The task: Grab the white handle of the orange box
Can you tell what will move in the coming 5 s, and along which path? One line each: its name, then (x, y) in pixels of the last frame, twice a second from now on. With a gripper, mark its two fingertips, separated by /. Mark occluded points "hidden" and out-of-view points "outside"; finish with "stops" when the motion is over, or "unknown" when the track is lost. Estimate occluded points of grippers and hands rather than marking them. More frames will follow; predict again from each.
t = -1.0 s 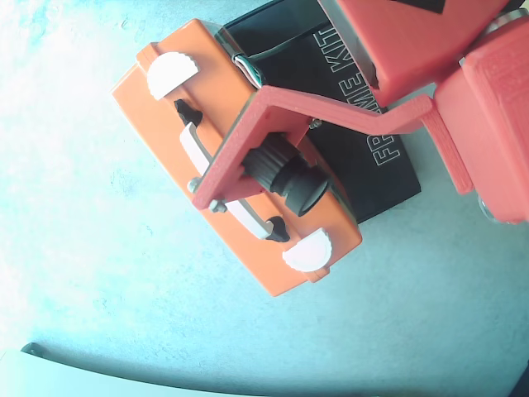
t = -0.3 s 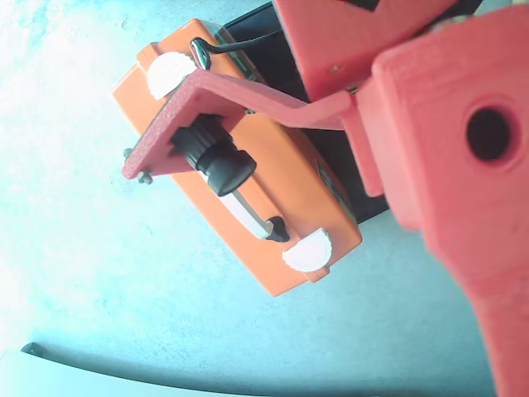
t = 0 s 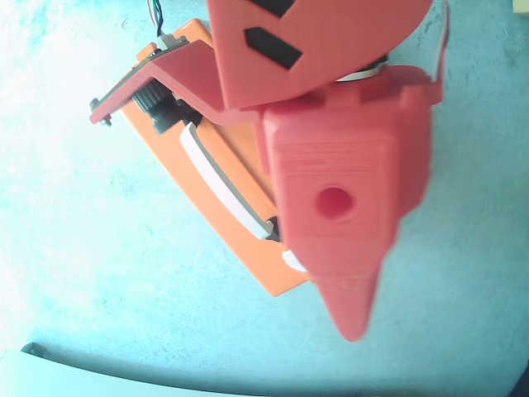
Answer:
orange box with white handle: (239, 157) (239, 157) (239, 157) (239, 157) (239, 157) (239, 162) (241, 173) (242, 184) (274, 239) (303, 299) (322, 294)
red gripper: (354, 339)/(349, 294) (236, 223)/(246, 187) (219, 175)/(231, 152) (207, 188)/(218, 161) (188, 206)/(201, 170) (174, 210)/(191, 175) (178, 193)/(193, 175) (182, 175)/(194, 176) (184, 338)/(198, 338) outside outside

